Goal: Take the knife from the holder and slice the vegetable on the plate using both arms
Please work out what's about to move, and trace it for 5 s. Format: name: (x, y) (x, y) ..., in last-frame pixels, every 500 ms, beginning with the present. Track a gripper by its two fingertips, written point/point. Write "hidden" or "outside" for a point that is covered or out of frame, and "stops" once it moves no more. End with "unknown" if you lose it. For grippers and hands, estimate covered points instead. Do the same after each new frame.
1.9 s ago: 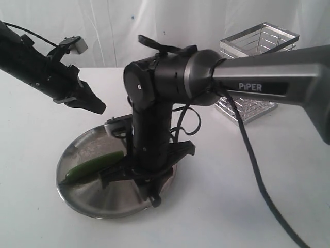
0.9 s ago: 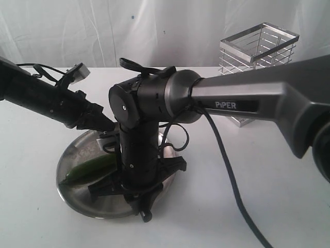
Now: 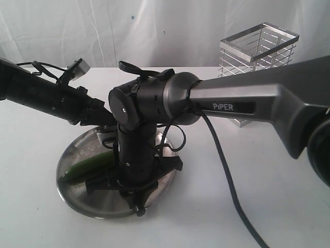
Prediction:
black knife: (130, 174) (131, 176) (133, 178) (134, 180) (134, 183) (134, 186) (135, 189) (135, 190) (130, 194) (130, 191) (136, 189)
green cucumber: (93, 165) (93, 164) (93, 163) (93, 162) (89, 165) (85, 167) (82, 168) stops
round metal plate: (117, 169) (117, 170) (117, 170) (117, 170) (115, 171) (114, 172) (113, 172) (113, 173) stops
left gripper: (115, 125)/(118, 120) (114, 133)/(118, 126) (113, 141)/(118, 132) (112, 149)/(119, 137) (110, 151)/(118, 140) (108, 153)/(117, 142) (109, 153)/(118, 142) (120, 123)/(123, 114) (109, 146)/(116, 137) (103, 157)/(111, 147) (103, 157)/(110, 147)
right gripper: (131, 208)/(143, 206) (134, 211)/(145, 209) (136, 213)/(148, 211) (139, 215)/(150, 213) (139, 219)/(150, 217) (138, 223)/(150, 220) (141, 226)/(153, 223) (141, 228)/(153, 225) (134, 231)/(147, 228) (135, 228)/(147, 225) (144, 226)/(156, 222)

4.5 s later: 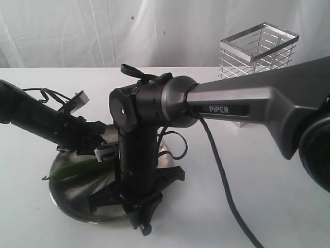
black knife: (130, 191) (136, 189) (136, 189) (141, 168) (150, 150) (147, 150) (145, 149) (143, 149) (143, 149) (143, 147) (140, 145)
green cucumber: (80, 168) (80, 168) (80, 168) (80, 167) (80, 167) (80, 167) (81, 167) (85, 168) (96, 165) (98, 169) (99, 172)
small cucumber slice: hidden hidden hidden (121, 160) (121, 160) (121, 160) (121, 160) (122, 160) (127, 158) (129, 157) (131, 155)
left gripper: (103, 157)/(111, 147) (103, 157)/(110, 147) (104, 152)/(109, 144) (98, 126)/(102, 119) (84, 154)/(90, 148) (84, 161)/(91, 153) (84, 168)/(92, 157) (88, 174)/(97, 161) (101, 171)/(107, 157) (104, 148)/(102, 130) (89, 116)/(91, 95)
right gripper: (135, 228)/(147, 225) (144, 226)/(156, 222) (144, 226)/(156, 222) (147, 200)/(159, 197) (160, 181)/(172, 178) (159, 181)/(171, 178) (158, 181)/(170, 177) (157, 181)/(169, 177) (157, 181)/(169, 177) (156, 179)/(168, 175) (150, 177)/(162, 173)

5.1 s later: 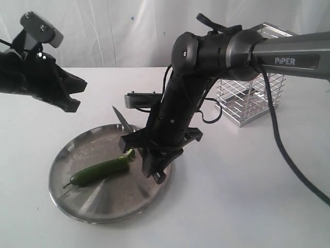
black knife: (138, 145) (120, 153) (136, 153) (138, 160) stops
small cucumber slice: (131, 154) hidden (133, 152) (137, 146) stops
left gripper: (78, 106)/(86, 84) (72, 124)/(77, 106) (63, 145)/(64, 125) (51, 129)/(48, 114) (13, 127)/(11, 116) outside outside outside outside outside outside
right gripper: (147, 177)/(159, 173) (125, 185)/(138, 182) (148, 181)/(160, 178) (186, 173)/(196, 168) (256, 138)/(262, 140) (300, 107)/(301, 121) outside outside outside outside outside

